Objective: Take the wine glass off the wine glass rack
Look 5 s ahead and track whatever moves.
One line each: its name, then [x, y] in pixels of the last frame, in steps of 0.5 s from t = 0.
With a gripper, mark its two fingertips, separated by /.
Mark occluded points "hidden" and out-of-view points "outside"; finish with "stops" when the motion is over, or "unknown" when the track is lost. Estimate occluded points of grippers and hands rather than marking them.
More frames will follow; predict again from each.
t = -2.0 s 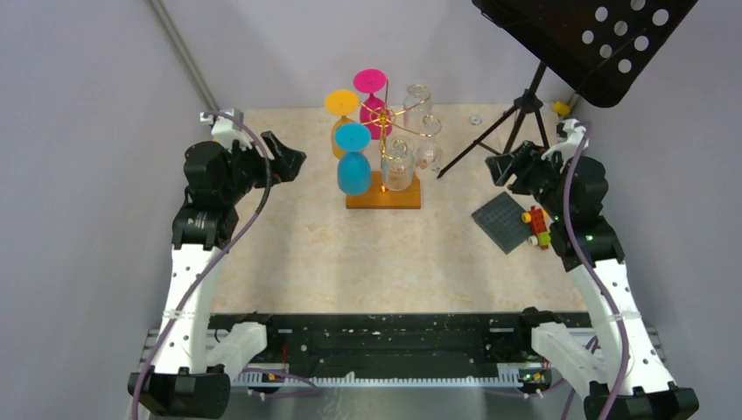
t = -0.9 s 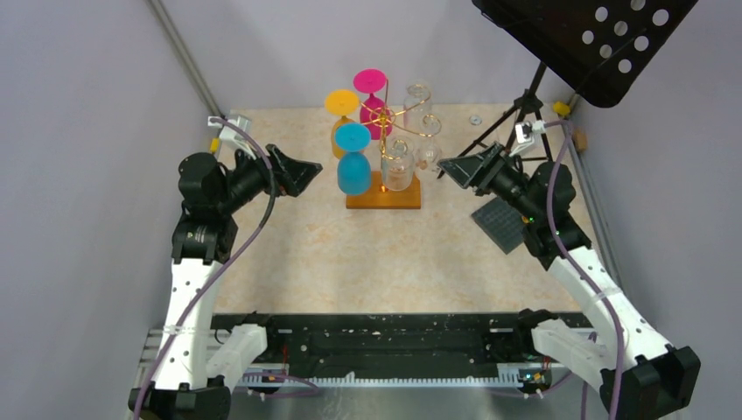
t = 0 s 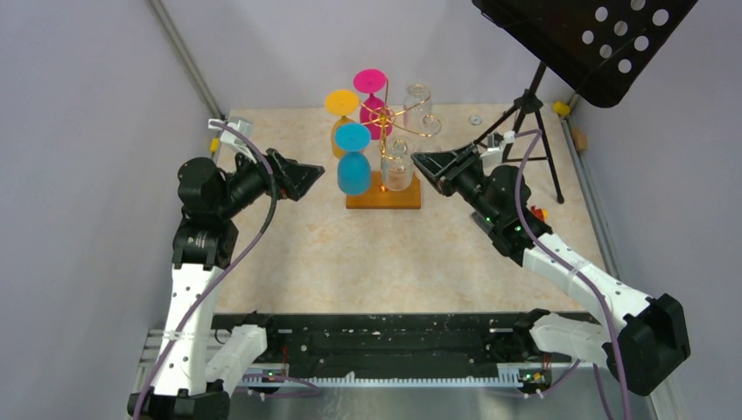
clear wine glass: [397, 166] [397, 166] [397, 166] [398, 160] [400, 159] [398, 162] [392, 162] [390, 156] [391, 148] [396, 141] [417, 143]
robot's right gripper: [414, 154]/[415, 159] [413, 148]/[414, 153] [407, 143]/[409, 149] [409, 145]/[410, 147] [411, 146]/[411, 146] [406, 150]/[406, 150] [401, 150]/[401, 150] [394, 144]/[394, 144] [398, 138]/[398, 138] [402, 133]/[402, 133] [419, 134]/[420, 134]

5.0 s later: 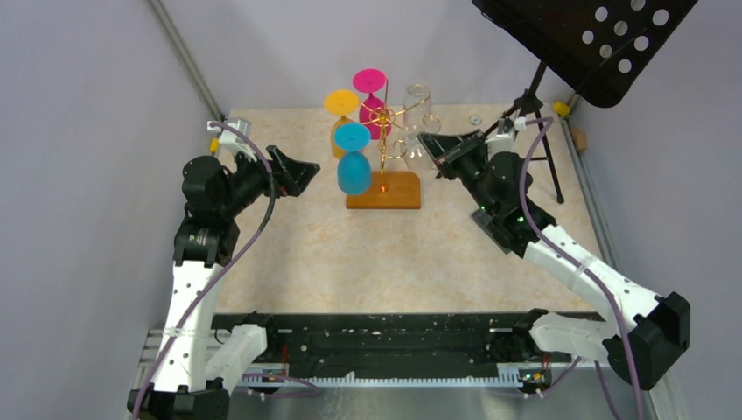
clear wine glass: [419, 143] [428, 156] [418, 160] [401, 157] [387, 151] [381, 148] [373, 148] [366, 148] hidden hidden hidden
robot's left gripper: [292, 164]/[318, 165] [304, 166]/[326, 169] [329, 168]/[341, 173] [346, 160]/[352, 164] [354, 148]/[354, 154] [361, 146]/[351, 148] [353, 148]/[342, 150] [340, 153]/[340, 153] [342, 132]/[342, 132] [271, 113]/[271, 113] [285, 182]/[285, 182]
robot's right gripper: [421, 134]/[421, 135] [438, 143]/[438, 143] [440, 155]/[440, 155] [427, 148]/[427, 148] [416, 140]/[416, 140] [415, 135]/[415, 135] [412, 137]/[411, 137] [413, 136]/[410, 137] [419, 129]/[395, 138] [427, 140]/[424, 150] [445, 151]/[448, 160]

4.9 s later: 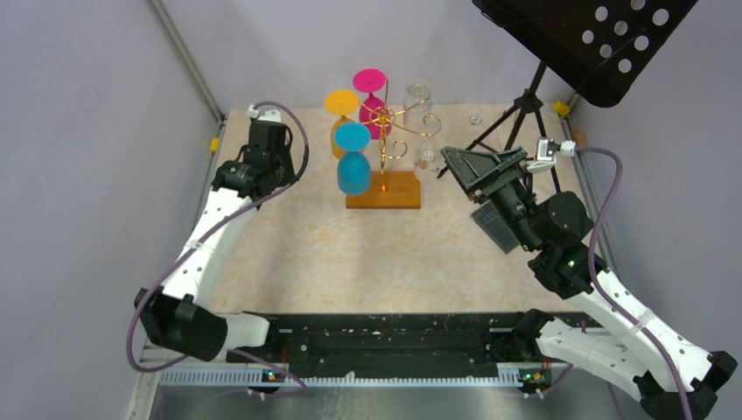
blue wine glass: [354, 161] [354, 161] [354, 161] [354, 161] [354, 161] [354, 161] [354, 161] [355, 160] [352, 160] [354, 153] [345, 148]
robot's left gripper: [284, 173]/[284, 173] [265, 191]/[265, 191] [270, 184]/[270, 184] [262, 172]/[279, 164] [259, 144]/[285, 130] [301, 139]/[312, 123] [337, 143]/[341, 135] [338, 144]/[340, 138] stops
robot's right gripper: [445, 148]/[448, 157] [452, 158]/[458, 168] [455, 159]/[462, 169] [456, 158]/[463, 168] [452, 158]/[460, 169] [444, 160]/[452, 171] [444, 160]/[450, 171] [446, 161]/[452, 172] [451, 162]/[457, 173] [454, 161]/[460, 172] [457, 161]/[462, 172]

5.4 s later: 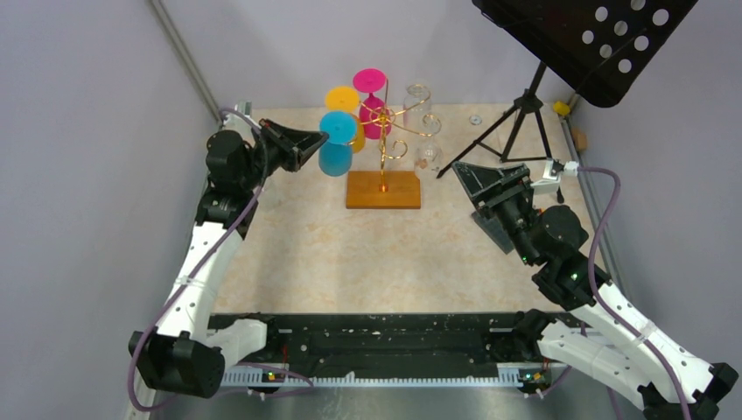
blue wine glass: [336, 144] [344, 139] [358, 135] [360, 146] [359, 162] [357, 177] [364, 174] [373, 165] [381, 156] [379, 162] [368, 167]
robot's left gripper: [326, 133]/[326, 133] [335, 126]/[335, 126] [342, 130]/[342, 130] [344, 138]/[344, 138] [342, 152]/[342, 152] [341, 177]/[341, 177] [342, 183]/[342, 183] [337, 179]/[342, 176] [331, 169]/[332, 167] [332, 158]/[327, 159] [332, 165]/[325, 167]
robot's right gripper: [456, 162]/[461, 173] [456, 162]/[461, 173] [455, 162]/[460, 173] [444, 164]/[450, 175] [418, 167]/[426, 177] [368, 175]/[373, 177] [362, 181]/[362, 181] [373, 169]/[373, 169] [408, 158]/[408, 158] [423, 162]/[423, 162] [413, 165]/[413, 165]

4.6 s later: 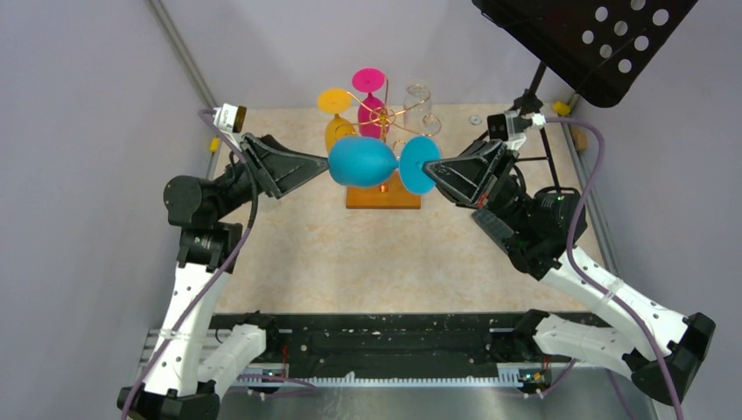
blue wine glass: [379, 162] [367, 168] [369, 172] [366, 166] [356, 147] [286, 157] [271, 176] [290, 200] [290, 193] stops
robot's left gripper: [332, 159]/[326, 160] [332, 166]/[325, 168] [328, 169]/[327, 170] [329, 166]/[328, 167] [326, 152]/[326, 152] [276, 148]/[276, 148] [289, 173]/[289, 173] [307, 194]/[307, 194] [303, 181]/[303, 181] [304, 179]/[306, 179] [292, 174]/[306, 173]
robot's right gripper: [424, 163]/[423, 163] [416, 164]/[415, 164] [429, 168]/[428, 168] [430, 160]/[424, 161] [432, 149]/[413, 156] [440, 150]/[439, 158] [443, 156]/[448, 165] [451, 161]/[457, 169] stops

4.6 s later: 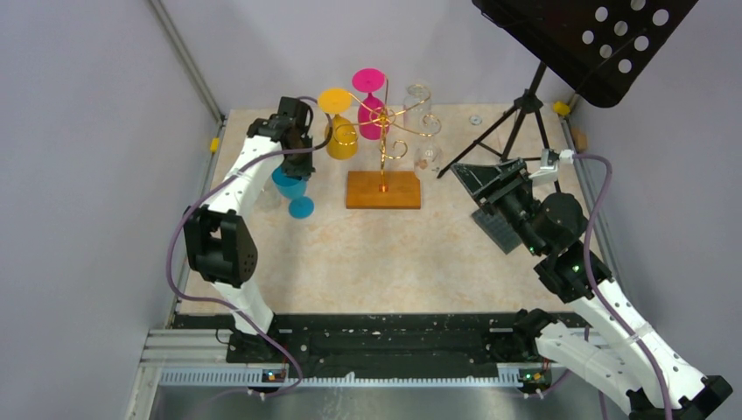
yellow wine glass: [339, 126] [342, 127] [345, 127] [346, 128] [347, 128] [345, 121] [334, 116] [336, 107] [331, 103] [334, 107] [336, 113]
robot's left gripper: [303, 179]/[307, 179] [289, 170]/[304, 170] [271, 145]/[306, 138] [294, 108]/[321, 94] [322, 110]/[334, 98] [332, 113]/[336, 107] [331, 106]/[331, 106] [333, 98]/[333, 98] [329, 96]/[329, 96] [337, 96]/[337, 96] [341, 104]/[341, 104]

